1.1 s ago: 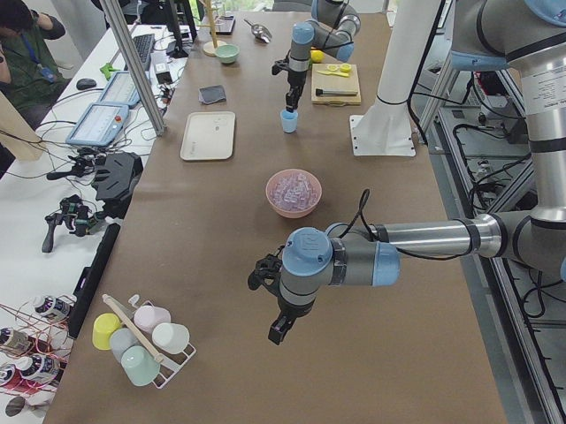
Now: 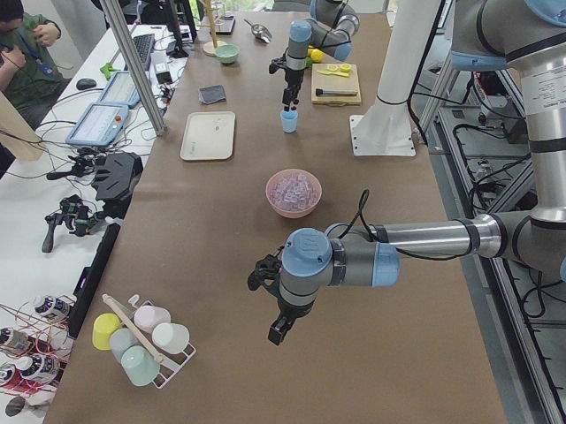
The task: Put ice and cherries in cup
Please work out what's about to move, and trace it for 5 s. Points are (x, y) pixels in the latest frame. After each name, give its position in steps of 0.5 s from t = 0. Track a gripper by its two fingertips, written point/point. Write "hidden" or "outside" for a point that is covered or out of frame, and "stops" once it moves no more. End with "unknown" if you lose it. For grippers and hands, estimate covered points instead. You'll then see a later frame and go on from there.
robot's left gripper: (279, 338)/(300, 309) (280, 338)/(300, 309) (280, 338)/(300, 309) (282, 336)/(301, 307) (288, 310)/(297, 278) (291, 296)/(295, 263) (296, 309)/(302, 277) (296, 314)/(303, 282) (294, 310)/(302, 279) stops
robot's right gripper: (286, 113)/(293, 104) (282, 117)/(290, 108) (278, 115)/(285, 106) (269, 85)/(275, 75) (266, 47)/(268, 37) (275, 13)/(273, 4) (292, 2)/outside (302, 3)/outside (299, 4)/outside stops

